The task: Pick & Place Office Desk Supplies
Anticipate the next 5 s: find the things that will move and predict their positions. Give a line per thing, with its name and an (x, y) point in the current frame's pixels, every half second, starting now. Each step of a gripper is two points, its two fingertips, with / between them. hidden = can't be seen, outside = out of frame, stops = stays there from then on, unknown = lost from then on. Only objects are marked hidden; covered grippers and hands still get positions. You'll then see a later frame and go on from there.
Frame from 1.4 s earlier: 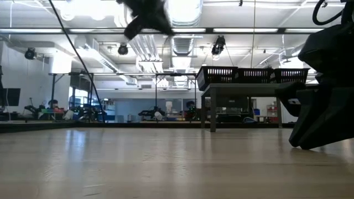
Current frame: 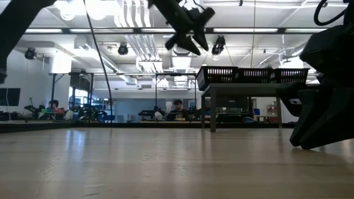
robot's left gripper: (201, 55)/(209, 51) (197, 50)/(203, 45) (184, 53)/(189, 47) (182, 53)/(187, 48) (182, 53)/(187, 48) (182, 54)/(186, 49) (181, 55)/(186, 50) (181, 55)/(186, 50) (171, 48)/(174, 40) (118, 18)/(112, 12) (81, 39)/(71, 33)
robot's right gripper: (306, 152)/(298, 149) (315, 128)/(307, 127) (305, 43)/(300, 46) (314, 8)/(309, 11) (288, 35)/(288, 35) (282, 46)/(282, 46) (282, 49)/(282, 49) stops

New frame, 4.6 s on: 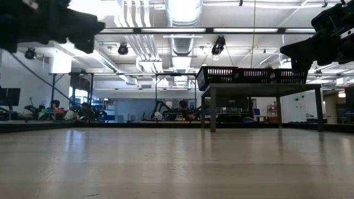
robot's left gripper: (108, 24)/(101, 17) (78, 45)/(67, 40) (81, 42)/(73, 37) (79, 42)/(79, 41) (80, 42)/(80, 42) (84, 46)/(83, 46) stops

